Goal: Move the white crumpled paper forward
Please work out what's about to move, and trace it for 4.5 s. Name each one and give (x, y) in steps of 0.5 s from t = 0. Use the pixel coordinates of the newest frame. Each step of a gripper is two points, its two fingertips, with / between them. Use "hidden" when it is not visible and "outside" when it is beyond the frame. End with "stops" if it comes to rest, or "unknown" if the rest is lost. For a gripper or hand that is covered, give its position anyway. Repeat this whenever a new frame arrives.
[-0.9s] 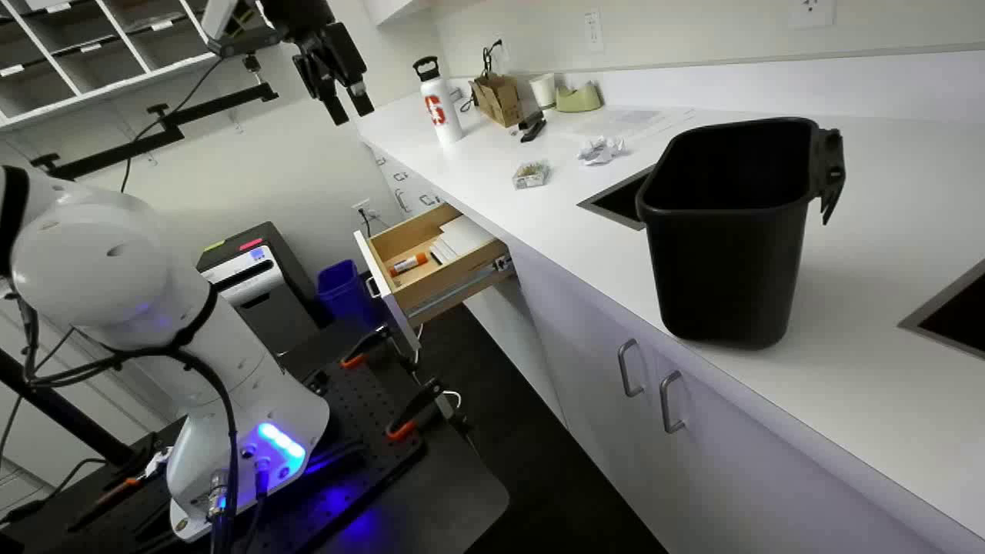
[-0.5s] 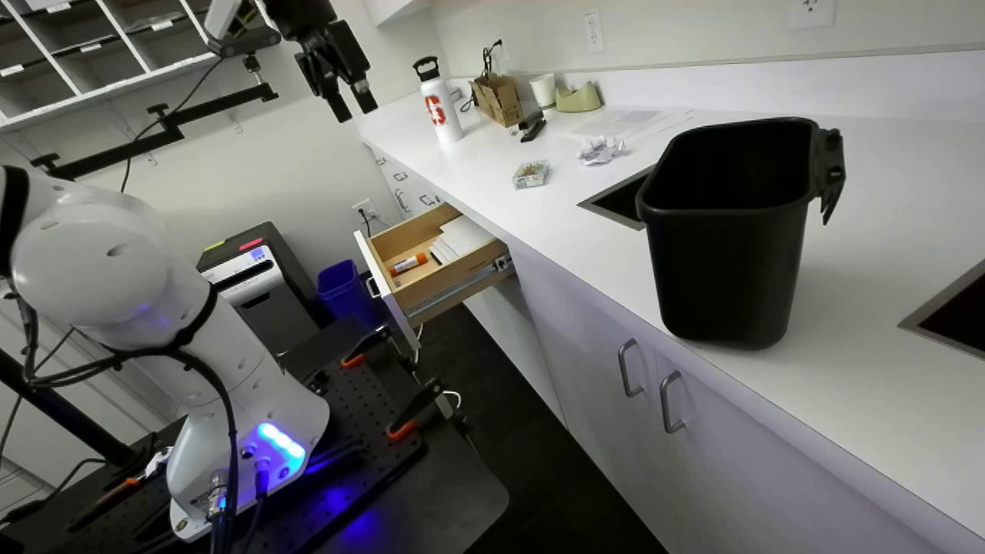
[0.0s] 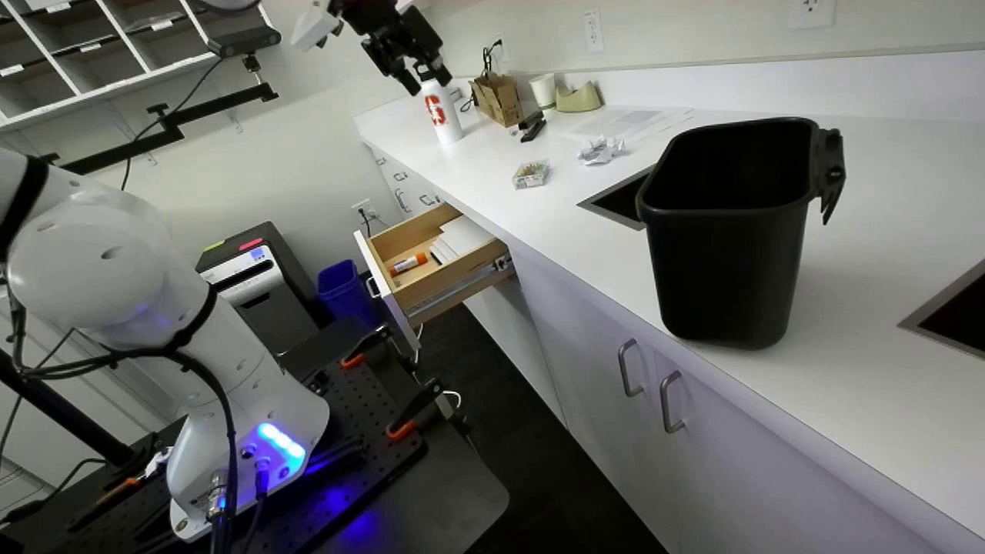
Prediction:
white crumpled paper: (600, 151) (600, 151) (600, 151) (600, 151) (600, 151) (600, 151) (606, 147) (570, 126) (513, 127) (482, 141)
gripper: (449, 83)/(420, 92) (487, 98)/(457, 104) (510, 101)/(484, 99) (566, 132)/(545, 121) (594, 145)/(574, 133) (607, 148)/(594, 140) (607, 141)/(605, 141) (583, 122)/(582, 121) (507, 120)/(506, 120) (476, 139)/(475, 138)

